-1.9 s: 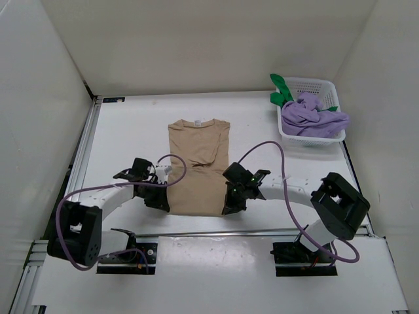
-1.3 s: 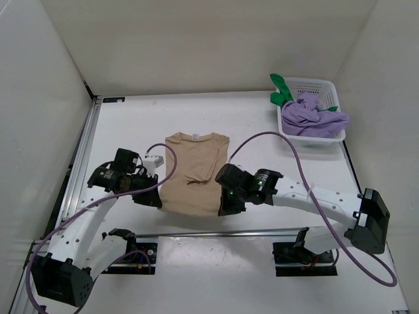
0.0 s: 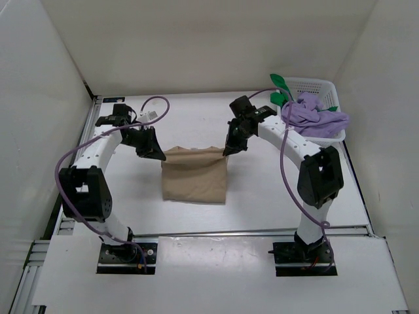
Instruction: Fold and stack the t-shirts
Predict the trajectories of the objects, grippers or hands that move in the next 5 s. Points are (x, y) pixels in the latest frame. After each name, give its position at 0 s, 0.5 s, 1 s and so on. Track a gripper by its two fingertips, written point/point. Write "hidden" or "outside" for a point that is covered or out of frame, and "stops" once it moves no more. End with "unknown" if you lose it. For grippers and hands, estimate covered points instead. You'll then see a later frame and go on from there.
tan t-shirt: (194, 176) (194, 173) (193, 169) (192, 169) (192, 169) (192, 169) (192, 169) (192, 167) (154, 152) (134, 144) (120, 141)
robot's left gripper: (165, 159)/(165, 158) (165, 150)/(166, 150) (150, 139)/(162, 137) (175, 152)/(176, 152) (167, 146)/(175, 146) (146, 143)/(162, 142) (157, 175)/(168, 174) (165, 172)/(166, 172) (130, 144)/(130, 144) (95, 145)/(96, 144) (95, 142)/(111, 139)
robot's right gripper: (225, 154)/(225, 154) (221, 146)/(228, 149) (223, 137)/(226, 138) (213, 147)/(213, 147) (221, 142)/(221, 142) (230, 144)/(232, 144) (229, 173)/(231, 173) (239, 167)/(242, 167) (250, 161)/(254, 162) (248, 158)/(251, 159) (244, 160)/(248, 161)

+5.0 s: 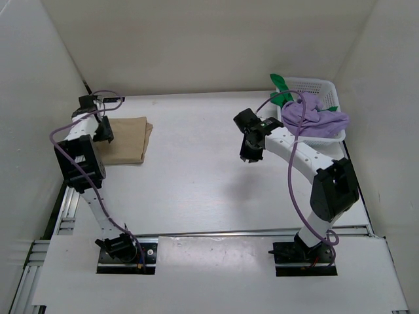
tan t-shirt: (120, 141) (119, 135) (117, 121) (114, 111) (113, 119) stops
purple t-shirt: (312, 118) (312, 118) (312, 118) (312, 118) (312, 118) (312, 118) (312, 118) (312, 118) (313, 117) (312, 109) (307, 95)
robot's left gripper: (93, 146)/(109, 142) (113, 149)/(120, 148) (112, 127)/(120, 126) (111, 116)/(118, 115) (111, 127)/(116, 126) (107, 127)/(127, 124) (139, 118)/(163, 121) (126, 142)/(151, 145) (102, 140)/(129, 139) (118, 156)/(142, 156) (114, 147)/(140, 148)
robot's right gripper: (245, 160)/(249, 161) (241, 162)/(245, 163) (237, 156)/(241, 156) (242, 152)/(245, 152) (239, 151)/(243, 152) (242, 131)/(259, 136) (298, 98)/(310, 112) (288, 104)/(298, 117) (301, 116)/(301, 116) (323, 73)/(323, 73) (319, 56)/(319, 56)

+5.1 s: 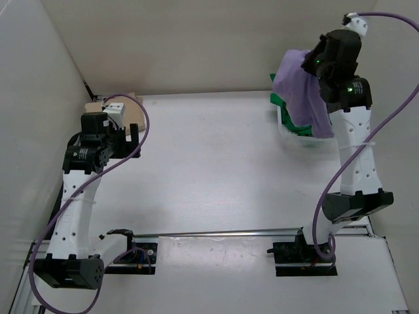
purple t-shirt: (306, 93) (208, 93) (190, 144) (180, 194) (185, 187) (190, 131) (198, 187) (199, 187) (199, 185) (196, 179) (200, 131)
robot's left gripper: (114, 148)/(140, 148) (122, 154)/(145, 154) (122, 171)/(145, 171) (126, 193)/(147, 194) (139, 176)/(140, 176) (130, 138)/(132, 138) (118, 188)/(141, 189) (116, 185)/(138, 183) (125, 181)/(145, 178) (140, 184)/(142, 184) (125, 150)/(128, 150)
robot's right gripper: (310, 54)/(310, 54) (236, 56)/(236, 56) (217, 161)/(234, 161) (207, 180)/(220, 176) (218, 163)/(218, 163) (233, 136)/(233, 136) (231, 180)/(244, 177) (212, 145)/(226, 143) (227, 162)/(230, 162) (230, 137)/(230, 137) (248, 138)/(254, 139)

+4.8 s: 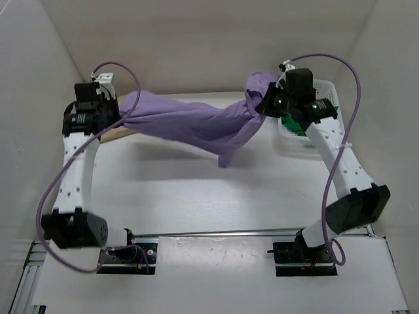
purple t-shirt: (202, 120) (198, 152) (196, 166) (196, 166) (195, 164) (193, 160) (192, 157) (197, 145) (203, 133) (197, 125) (206, 105)
robot's left gripper: (119, 121)/(121, 121) (124, 207)/(143, 206) (139, 170)/(157, 171) (148, 173)/(150, 174) (146, 157)/(147, 158) (139, 134)/(140, 134) (138, 138)/(139, 138) (99, 112)/(100, 112) (81, 99)/(83, 99) (95, 80)/(97, 80) (119, 110)/(120, 110)
robot's right gripper: (256, 109)/(257, 109) (251, 176)/(262, 179) (247, 149)/(259, 153) (250, 156)/(254, 158) (255, 146)/(255, 146) (239, 163)/(254, 163) (231, 175)/(233, 174) (279, 129)/(279, 129) (292, 110)/(292, 110) (271, 85)/(271, 85) (265, 113)/(269, 115)

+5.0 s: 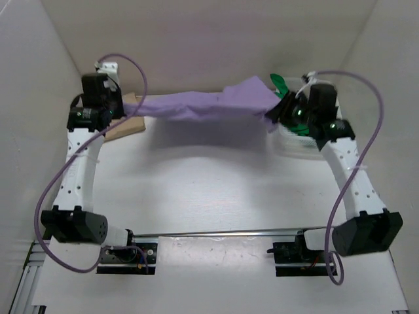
purple t-shirt: (206, 105) (206, 125) (206, 146) (206, 164) (208, 171) (210, 177) (207, 144) (202, 100) (203, 144) (206, 166) (207, 168)
robot's left gripper: (119, 110)/(120, 110) (140, 182)/(141, 182) (135, 187)/(136, 187) (122, 192)/(124, 192) (122, 194)/(124, 194) (122, 195)/(124, 195) (122, 182)/(123, 182) (108, 88)/(109, 88) (114, 123)/(115, 123) (123, 155)/(125, 155) (127, 168)/(128, 168)
robot's right gripper: (265, 114)/(269, 115) (260, 172)/(272, 177) (236, 140)/(246, 143) (260, 196)/(261, 196) (244, 140)/(257, 141) (244, 152)/(247, 153) (245, 121)/(245, 121) (270, 46)/(271, 47) (245, 108)/(246, 108) (236, 155)/(242, 156) (223, 124)/(234, 126)

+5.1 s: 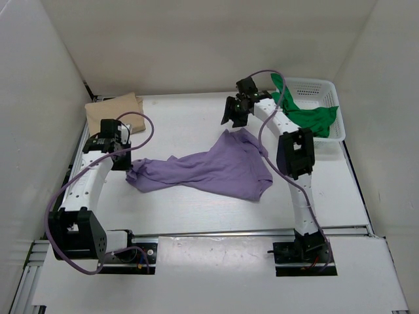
purple t-shirt: (207, 168) (207, 167) (207, 164) (208, 162) (205, 133) (200, 115) (200, 143) (198, 173) stops
robot's left gripper: (127, 169)/(129, 169) (129, 171)/(130, 170) (129, 171)/(131, 171) (111, 172)/(112, 172) (119, 133)/(120, 133) (100, 78)/(102, 78) (119, 166)/(120, 166) (121, 200)/(122, 200) (120, 201)/(122, 201) (119, 197)/(121, 197) (120, 197)/(121, 197)
robot's right gripper: (222, 123)/(232, 126) (224, 131)/(225, 132) (229, 110)/(229, 110) (257, 156)/(257, 156) (264, 113)/(264, 113) (313, 51)/(313, 51) (283, 181)/(283, 181) (271, 221)/(274, 225) (272, 206)/(280, 211) (264, 194)/(279, 199) (263, 204)/(269, 206)

